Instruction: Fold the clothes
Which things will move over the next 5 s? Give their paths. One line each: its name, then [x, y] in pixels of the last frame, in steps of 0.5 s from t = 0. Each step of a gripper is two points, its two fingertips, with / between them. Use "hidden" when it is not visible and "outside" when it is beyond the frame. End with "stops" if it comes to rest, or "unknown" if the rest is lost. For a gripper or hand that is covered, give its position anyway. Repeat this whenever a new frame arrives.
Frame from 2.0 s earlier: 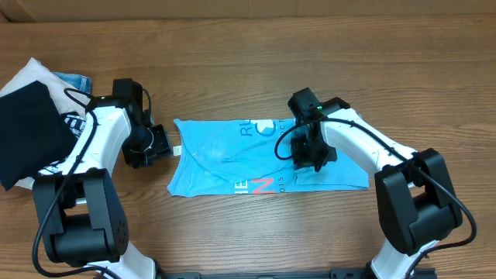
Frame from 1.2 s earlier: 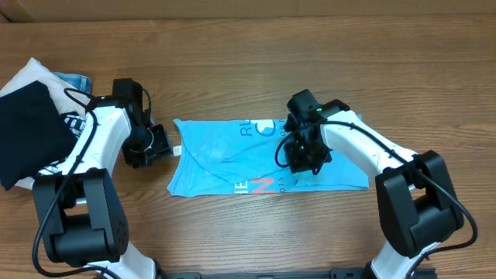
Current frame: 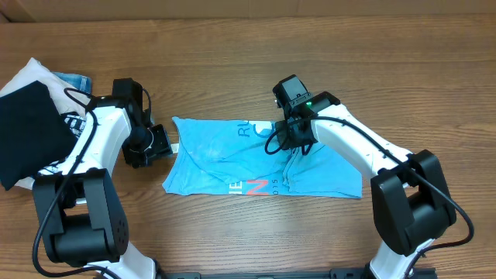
light blue printed t-shirt: [265, 157] [265, 157] [265, 157] [265, 157] [265, 157] [265, 157] [265, 158] [248, 156] [191, 145] [217, 152] [223, 153]
robot's left gripper: [153, 163]/[170, 156] [152, 163]/[170, 156] [152, 163]/[170, 156] [152, 163]/[170, 156] [150, 158]/[173, 152] [169, 144]/[195, 141] [186, 159]/[206, 154] [176, 159]/[176, 158] [130, 122]/[131, 121] [211, 136]/[214, 136] [233, 141]/[235, 141]
robot's right gripper: [285, 141]/[299, 137] [293, 136]/[307, 134] [295, 142]/[304, 141] [277, 143]/[288, 140] [308, 97]/[332, 96] [334, 105]/[358, 107] [334, 106]/[359, 108] [335, 106]/[359, 108] [335, 108]/[360, 111] stops

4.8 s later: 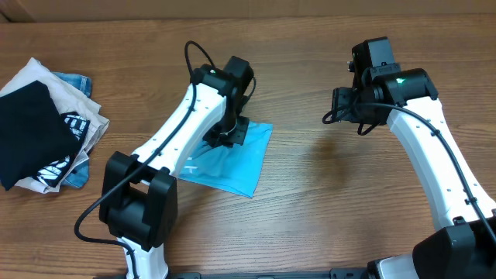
light blue printed t-shirt: [221, 153] [226, 153] [224, 153] [224, 152] [225, 152] [225, 152] [225, 152] [225, 152] [226, 152] [223, 155] [215, 169]
robot's left gripper: [226, 143]/[228, 144] [240, 143]/[242, 144] [236, 143]/[251, 146] [206, 121]/[219, 120] [268, 122]/[278, 121] [219, 130]/[230, 128] [224, 169]/[236, 169] [246, 192]/[259, 194] [216, 138]/[233, 140] [186, 146]/[196, 145] [174, 185]/[185, 185]
robot's right gripper: [335, 111]/[361, 113] [335, 111]/[361, 113] [335, 111]/[361, 113] [297, 124]/[320, 120] [300, 125]/[324, 121] stops

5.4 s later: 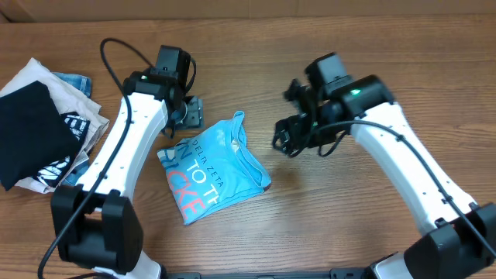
light blue printed t-shirt: [215, 169] [215, 172] [214, 176] [234, 165] [241, 161] [242, 161] [244, 168] [167, 130] [83, 113] [45, 122] [37, 130]
robot's left gripper: [169, 123]/[195, 120] [176, 153]/[197, 154] [172, 178]/[194, 177] [205, 178]/[223, 176] [205, 119]/[233, 118] [216, 117]/[241, 119] [244, 140]/[245, 140] [166, 95]/[167, 95] [51, 95]/[53, 94] outside outside
robot's right gripper: [273, 147]/[299, 140] [253, 175]/[277, 170] [249, 191]/[262, 188] [285, 150]/[291, 148] [285, 124]/[305, 117] [296, 123]/[317, 117] [296, 123]/[318, 118] [338, 104]/[362, 104] [344, 105]/[369, 105] stops

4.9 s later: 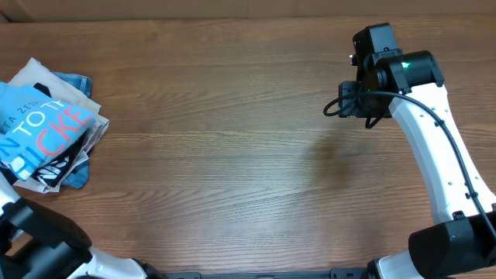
robot's left gripper: outside outside outside [110, 65]/[151, 58] [129, 94]/[172, 92] [116, 156]/[164, 156] [119, 172]/[165, 171] stops
robot's right gripper: [344, 108]/[369, 108] [344, 108]/[368, 109] [343, 107]/[368, 107] [317, 72]/[356, 72] [328, 73]/[370, 74] [350, 145]/[393, 145] [350, 158]/[392, 160] [362, 164]/[404, 165] [351, 158]/[392, 154] stops

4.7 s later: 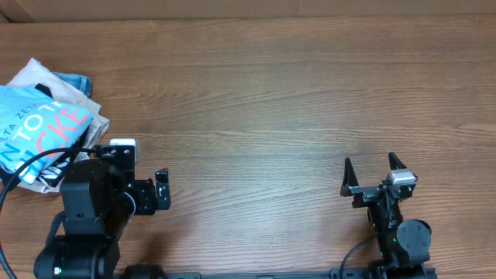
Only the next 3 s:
robot's left gripper: [119, 172]/[165, 171] [116, 174]/[164, 173] [121, 175]/[166, 173] [119, 167]/[162, 161] stops

